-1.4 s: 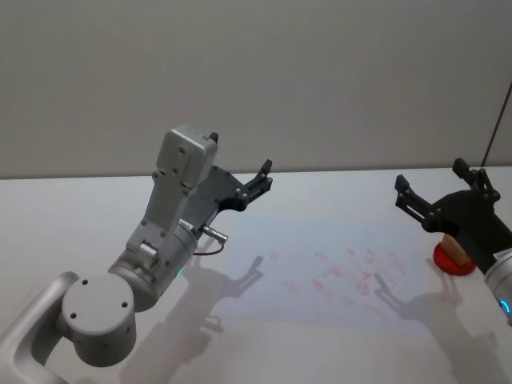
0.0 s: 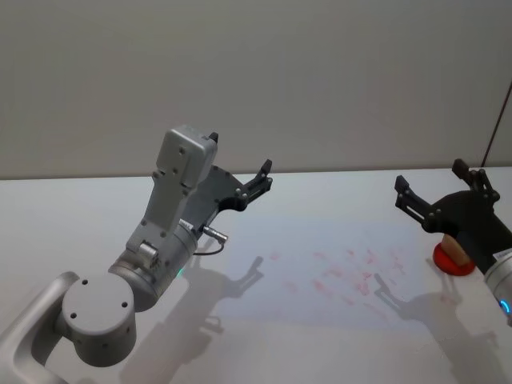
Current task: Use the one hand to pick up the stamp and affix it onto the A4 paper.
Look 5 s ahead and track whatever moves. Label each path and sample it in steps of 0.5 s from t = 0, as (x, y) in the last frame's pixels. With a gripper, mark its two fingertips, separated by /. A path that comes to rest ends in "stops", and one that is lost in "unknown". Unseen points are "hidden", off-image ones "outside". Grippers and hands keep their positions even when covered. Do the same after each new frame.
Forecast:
tan rectangular stamp: (457, 249) (457, 249) (457, 249) (457, 249) (457, 249) (457, 249) (457, 249) (456, 248) (454, 245) (446, 237) (431, 228)
robot's right gripper: (399, 184)/(453, 167) (406, 191)/(458, 175) (428, 205)/(477, 189) (442, 218)/(489, 202) (441, 234)/(487, 218) (440, 246)/(484, 231) (437, 253)/(480, 239) (440, 250)/(468, 241) (447, 248)/(457, 244) (440, 235)/(450, 232) (419, 224)/(428, 221)

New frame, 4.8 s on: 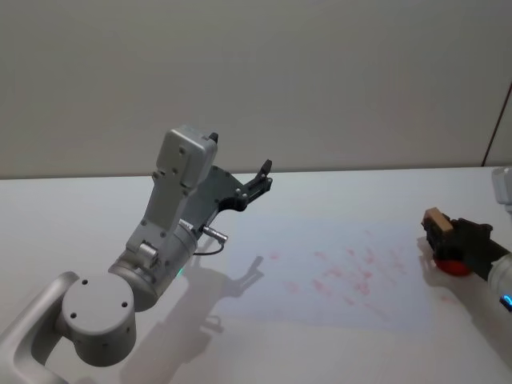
tan rectangular stamp: (437, 227) (421, 230) (405, 233) (401, 235) (402, 223) (418, 215) (449, 221) (467, 235) (463, 244) (458, 249) (457, 251)
robot's right gripper: (428, 225)/(438, 221) (404, 227)/(413, 224) (391, 233)/(400, 230) (392, 237)/(401, 233) (392, 226)/(401, 223) (400, 201)/(410, 198) (438, 218)/(448, 215) (460, 232)/(470, 229) (452, 242)/(462, 239) (448, 246)/(458, 243) (442, 251)/(461, 244)

